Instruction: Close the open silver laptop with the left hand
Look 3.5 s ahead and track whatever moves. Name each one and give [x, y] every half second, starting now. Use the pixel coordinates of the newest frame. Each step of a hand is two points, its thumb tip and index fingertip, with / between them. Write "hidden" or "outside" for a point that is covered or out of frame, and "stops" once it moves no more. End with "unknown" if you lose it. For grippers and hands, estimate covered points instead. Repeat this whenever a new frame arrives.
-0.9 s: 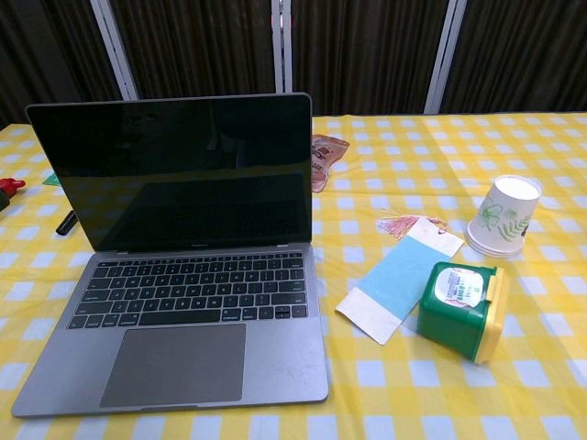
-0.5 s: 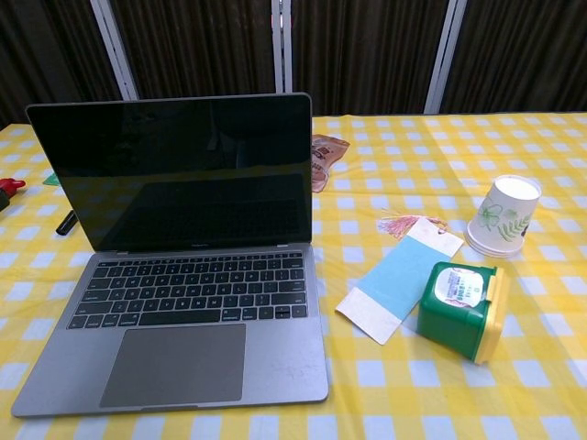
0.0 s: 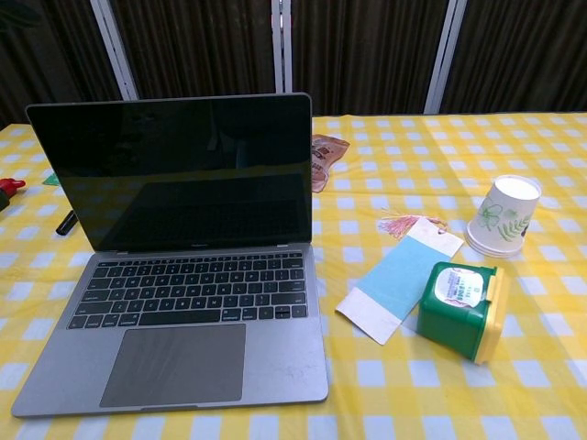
silver laptop: [178, 255] [178, 255] [176, 262] [174, 282] [179, 331] stops
left robot hand: [2, 27]/[42, 20] [75, 68]/[137, 75] [92, 85]/[163, 111] [74, 105]/[154, 142] [80, 197]/[164, 233] [126, 279]/[194, 308] [133, 293]/[193, 314] [112, 198]/[176, 198]

